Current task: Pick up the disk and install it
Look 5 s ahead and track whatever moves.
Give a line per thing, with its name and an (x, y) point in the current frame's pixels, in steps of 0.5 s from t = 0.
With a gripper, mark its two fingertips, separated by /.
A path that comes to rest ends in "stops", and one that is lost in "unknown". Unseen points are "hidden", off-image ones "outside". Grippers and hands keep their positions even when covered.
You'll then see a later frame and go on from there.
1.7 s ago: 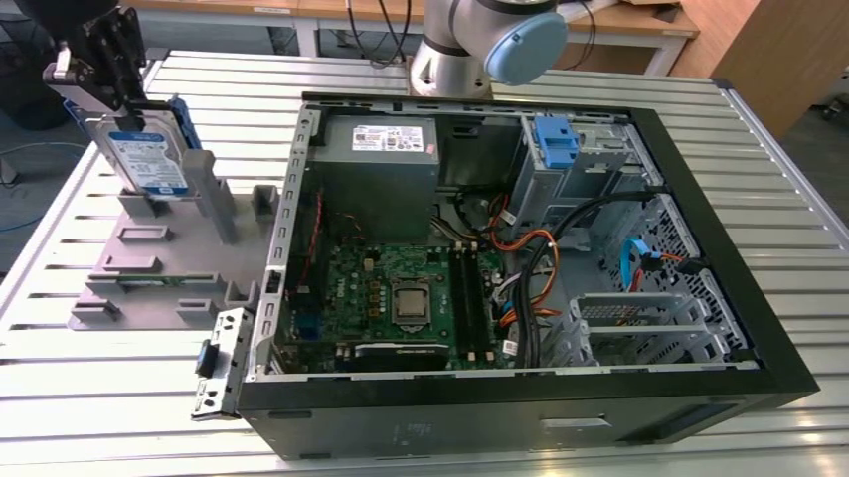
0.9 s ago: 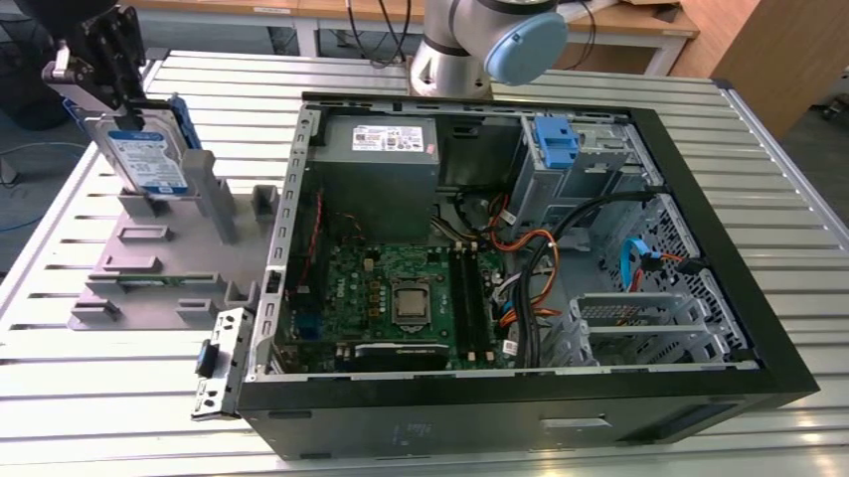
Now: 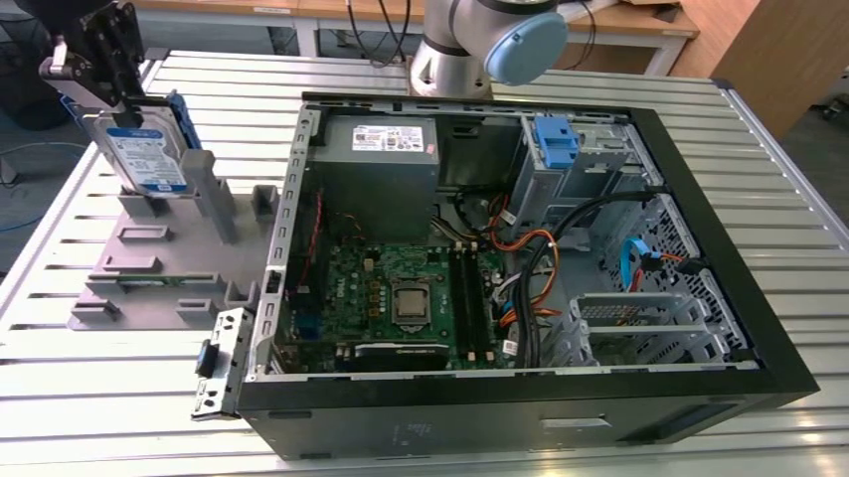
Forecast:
hard disk in blue caddy: (145, 147) (144, 147) (143, 146) (142, 142) (140, 140) (140, 138) (139, 137) (138, 134) stops
black robot gripper: (129, 126)/(134, 115) (128, 125)/(134, 115) (127, 123)/(133, 113) (125, 119)/(130, 108) (123, 116)/(128, 105) (122, 114)/(127, 104) (121, 113)/(126, 102) (120, 111)/(125, 100) stops

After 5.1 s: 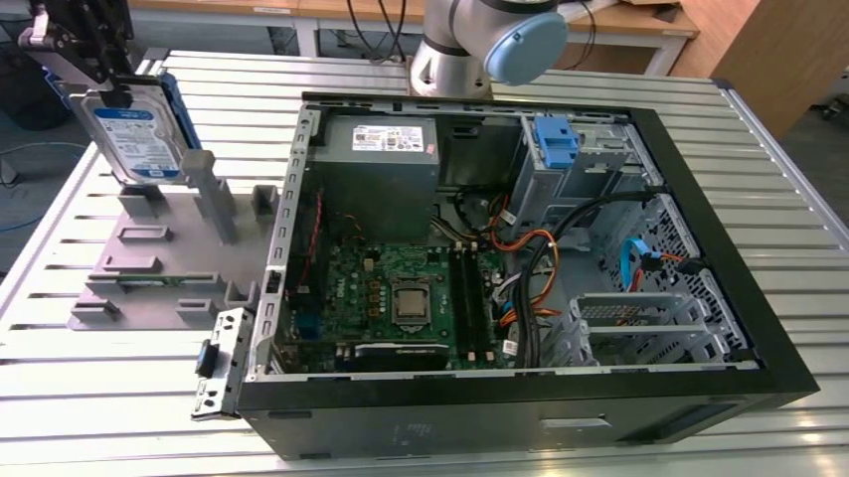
hard disk in blue caddy: (135, 130) (134, 126) (132, 123) (129, 118) (127, 113) (124, 107) (123, 105) (123, 104) (121, 102) stops
black robot gripper: (117, 106)/(122, 95) (114, 102)/(120, 91) (112, 98)/(117, 87) (109, 91)/(114, 81) (105, 85)/(111, 74) (102, 79)/(107, 69) (101, 77)/(106, 66) (100, 76)/(105, 65) (99, 74)/(104, 63) (96, 70)/(101, 59) (94, 67)/(100, 56)

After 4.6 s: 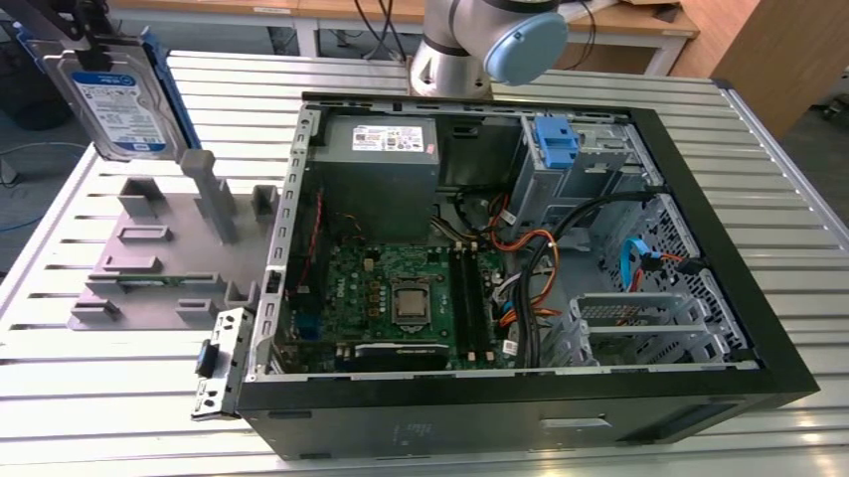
black robot gripper: (96, 69)/(101, 58) (94, 66)/(99, 56) (93, 64)/(98, 53) (91, 61)/(96, 51) (90, 59)/(95, 49) (89, 58)/(94, 48) (89, 57)/(94, 47) stops

